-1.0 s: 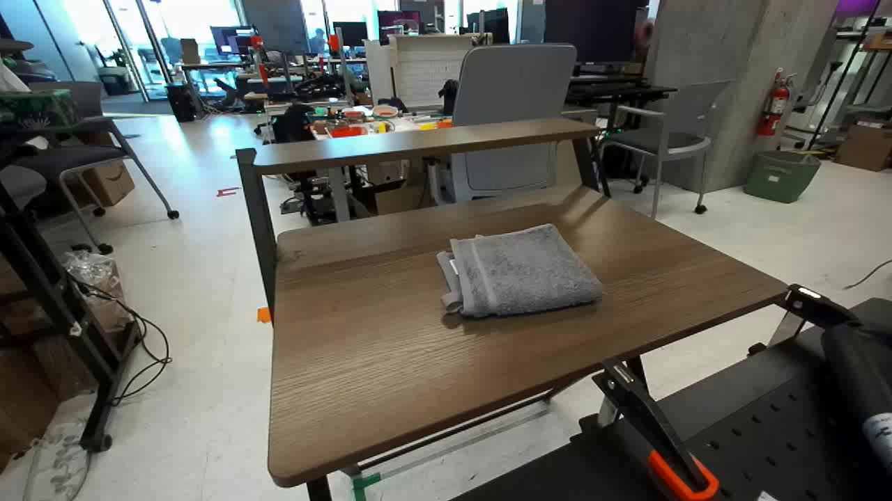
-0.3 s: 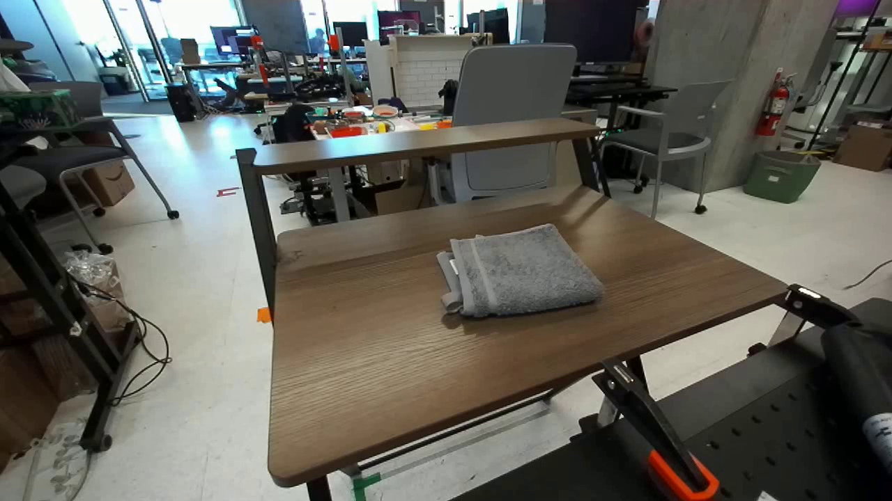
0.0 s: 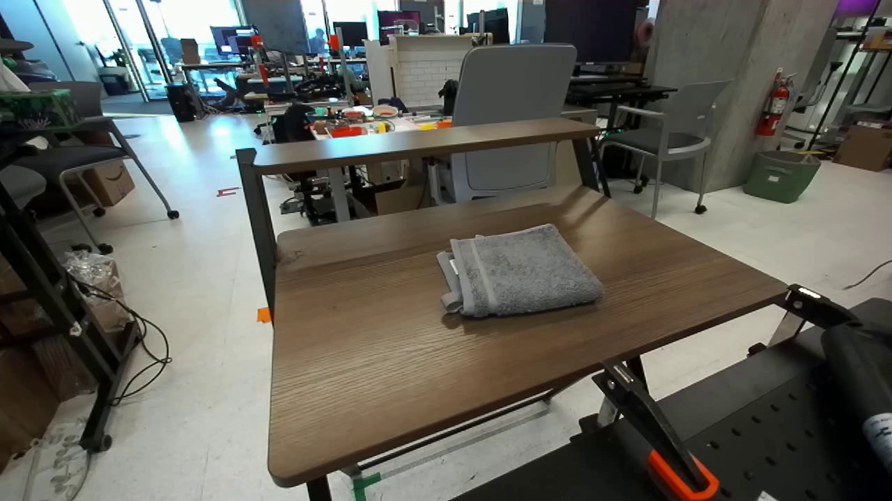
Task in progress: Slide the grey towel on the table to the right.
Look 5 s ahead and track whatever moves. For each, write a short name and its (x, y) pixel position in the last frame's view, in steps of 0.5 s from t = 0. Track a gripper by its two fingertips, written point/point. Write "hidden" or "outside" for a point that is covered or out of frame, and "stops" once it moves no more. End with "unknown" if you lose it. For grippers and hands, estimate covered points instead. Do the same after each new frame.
gripper: outside outside outside outside outside (706, 88)/(624, 84) (633, 157)/(558, 163) (598, 223)/(529, 234) (570, 259)/(505, 273) (551, 265)/(490, 279) (554, 263)/(496, 275)

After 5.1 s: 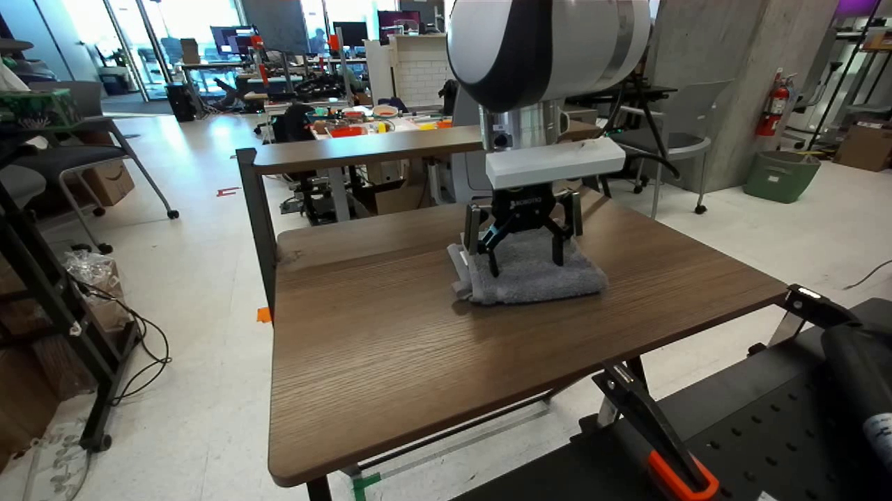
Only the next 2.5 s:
folded grey towel: (525, 266) (555, 255) (588, 246) (605, 241) (612, 238) (620, 235)
gripper: (556, 263)/(497, 275) (582, 258)/(525, 265) (616, 252)/(559, 251) (648, 242)/(591, 236) (650, 240)/(593, 235) (638, 214)/(580, 208)

